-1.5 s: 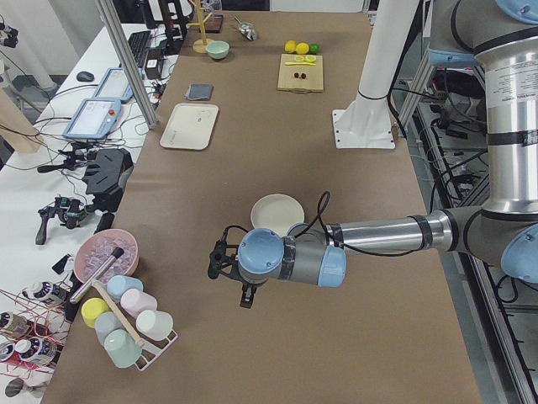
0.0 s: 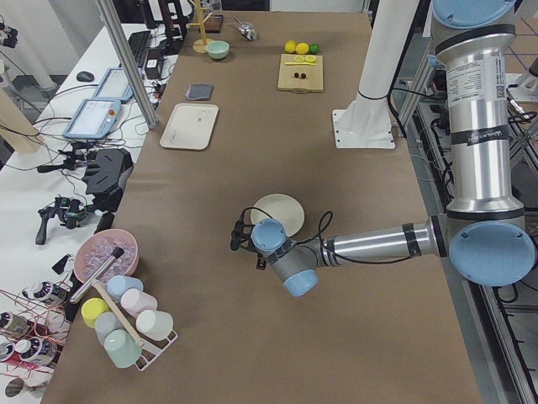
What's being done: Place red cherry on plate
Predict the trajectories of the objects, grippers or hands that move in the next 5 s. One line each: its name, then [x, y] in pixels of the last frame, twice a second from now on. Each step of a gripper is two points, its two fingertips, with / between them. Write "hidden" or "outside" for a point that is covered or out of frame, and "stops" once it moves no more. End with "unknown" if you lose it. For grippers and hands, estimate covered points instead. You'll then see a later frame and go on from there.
cream round plate: [277, 215] [277, 215] [277, 215] [277, 215] [278, 215] [280, 215] [271, 198] [259, 175] [250, 134] [256, 130] [262, 126]
robot's left gripper: [263, 261]/[268, 236] [267, 249]/[271, 225] [271, 244]/[275, 221] [271, 245]/[275, 225] [271, 245]/[275, 229] [274, 241]/[274, 240] [272, 235]/[273, 234] [254, 202]/[254, 201] [242, 159]/[242, 158] [246, 143]/[246, 142] [261, 141]/[261, 140]

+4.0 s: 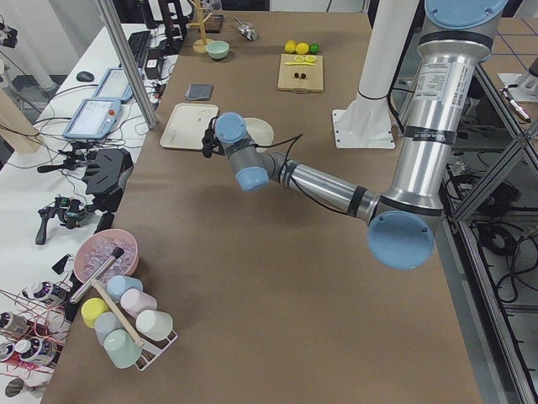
cream round plate: [250, 135] [255, 130] [261, 126] [269, 124] [275, 124] stops
robot's left gripper: [242, 161]/[242, 160] [245, 143]/[245, 142] [260, 141]/[260, 140] [271, 140]/[271, 139] [276, 141]/[276, 140] [276, 143]/[276, 142] [274, 146]/[274, 139] [266, 150]/[267, 132] [256, 185]/[260, 162] [248, 240]/[255, 212] [245, 281]/[252, 251]

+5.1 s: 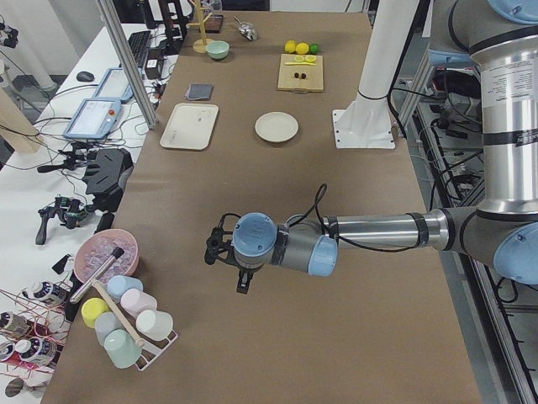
robot's left gripper: [244, 284]/[252, 254] [242, 285]/[249, 253] [244, 296]/[249, 264] [245, 297]/[250, 264] [245, 297]/[249, 265] [243, 296]/[248, 264] stops
robot's right gripper: outside outside outside outside outside [286, 5]/outside [290, 30]/[289, 22] [294, 55]/[294, 46] [293, 68]/[293, 58] [295, 79]/[295, 69] [301, 79]/[301, 71]

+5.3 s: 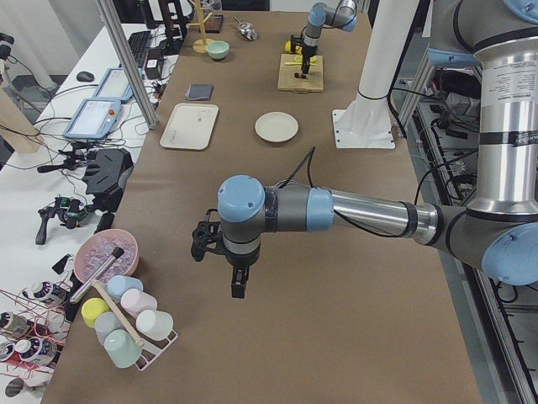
dark red cherry pair: [300, 76] [301, 76] [301, 74] [296, 57] [290, 38] [286, 43] [283, 52] [283, 67] [287, 90] [284, 103] [278, 113]
robot's right gripper: [304, 81]/[303, 74] [305, 83]/[305, 78] [306, 82]/[306, 80] [304, 66]/[304, 64] [296, 42]/[296, 40] [290, 35]/[290, 33] [284, 50]/[284, 48] [292, 71]/[292, 69] [295, 94]/[296, 91] [284, 114]/[284, 111] [272, 125]/[272, 123]

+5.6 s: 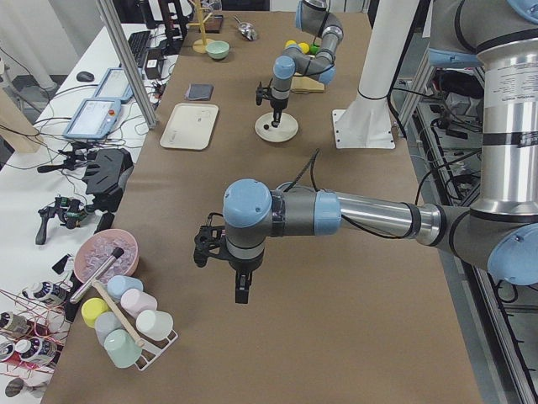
robot's right gripper: [275, 129]/[276, 127] [279, 132]/[279, 128] [281, 132]/[281, 121] [282, 107]/[282, 94] [272, 66]/[271, 54] [266, 31]/[263, 21] [269, 3]/outside outside outside outside [263, 3]/outside

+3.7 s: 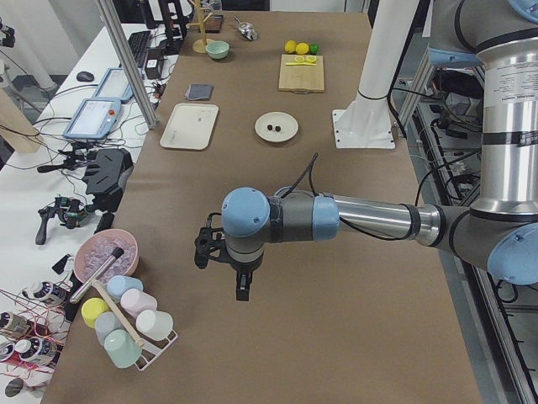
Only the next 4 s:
robot's left gripper: [244, 294]/[248, 260] [244, 292]/[248, 259] [243, 291]/[248, 258] [242, 291]/[247, 257] [242, 291]/[247, 257] [242, 290]/[247, 257] [241, 289]/[246, 256] [236, 286]/[241, 253] [231, 289]/[238, 257]
robot's right gripper: outside outside outside [260, 6]/[256, 0] [254, 8]/[251, 3] [254, 1]/outside outside outside outside

